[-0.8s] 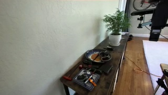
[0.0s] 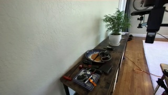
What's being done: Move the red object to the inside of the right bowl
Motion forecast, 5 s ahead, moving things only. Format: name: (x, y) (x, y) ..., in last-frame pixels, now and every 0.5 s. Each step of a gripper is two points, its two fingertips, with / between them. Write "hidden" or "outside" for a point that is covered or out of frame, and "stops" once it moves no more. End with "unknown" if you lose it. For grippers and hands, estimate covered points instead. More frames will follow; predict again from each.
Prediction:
black robot gripper: (149, 43)/(152, 37) (131, 46)/(135, 40) (113, 49)/(119, 43) (104, 51)/(111, 45) (102, 52)/(109, 46) (95, 54)/(104, 49) (88, 56)/(98, 52) (85, 57)/(96, 53) (83, 58)/(94, 55) (80, 60)/(92, 58) (78, 62)/(89, 61)

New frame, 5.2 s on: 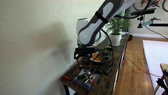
small shiny red object: (81, 66) (81, 66) (81, 66) (81, 65) (82, 62) (82, 59) (85, 56) (90, 54) (92, 56) (94, 57) (95, 59)
black robot gripper: (78, 63)/(88, 62) (78, 64)/(87, 64) (78, 66)/(86, 65) (79, 66)/(85, 65) (79, 62)/(85, 62) (80, 59)/(85, 59) (83, 56)/(88, 56) (88, 53)/(93, 53) (90, 55)/(95, 55) (92, 57)/(96, 57) (92, 58)/(97, 58)

